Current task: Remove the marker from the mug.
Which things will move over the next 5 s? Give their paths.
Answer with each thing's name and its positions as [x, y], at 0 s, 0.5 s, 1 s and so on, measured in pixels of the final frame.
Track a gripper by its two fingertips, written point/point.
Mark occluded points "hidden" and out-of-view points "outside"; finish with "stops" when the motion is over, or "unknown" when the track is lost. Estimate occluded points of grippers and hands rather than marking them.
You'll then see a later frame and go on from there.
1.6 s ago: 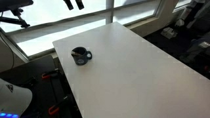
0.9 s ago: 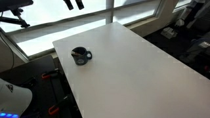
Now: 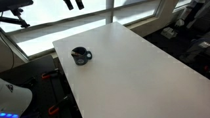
gripper: [82, 8]/[72, 9] [82, 8]/[72, 9] [82, 8]/[72, 9] [82, 8]/[72, 9] [82, 10]/[72, 10] [84, 32]/[73, 27] [86, 35]/[75, 30] [86, 37]/[75, 32] [87, 38]/[75, 33] [81, 43]/[71, 37] [79, 44]/[70, 37]

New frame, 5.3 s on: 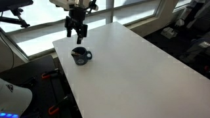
gripper: [79, 44]/[69, 37] [79, 44]/[69, 37] [79, 44]/[69, 37] [79, 44]/[69, 37] [79, 44]/[69, 38] [80, 48]/[71, 42] [88, 50]/[77, 45] [88, 50]/[76, 46] [85, 52]/[74, 47] [82, 53]/[73, 49] [80, 55]/[73, 51]

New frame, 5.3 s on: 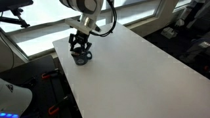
marker with red cap: [78, 55] [78, 55] [78, 55] [78, 55] [79, 56] [79, 56] [84, 54] [86, 50] [87, 48] [90, 53] [94, 66]
dark blue mug: [81, 56] [81, 56] [81, 56] [81, 56] [80, 56] [80, 55] [83, 56] [86, 56] stops
gripper: [80, 56]/[72, 51] [80, 57]/[72, 52] [80, 58]/[72, 52] [79, 59]/[71, 54] [76, 59]/[73, 57] [75, 59]/[73, 57] [78, 57]/[76, 56] [80, 52]/[78, 50] [80, 48]/[78, 46] [82, 55]/[80, 53] [88, 69]/[85, 67]

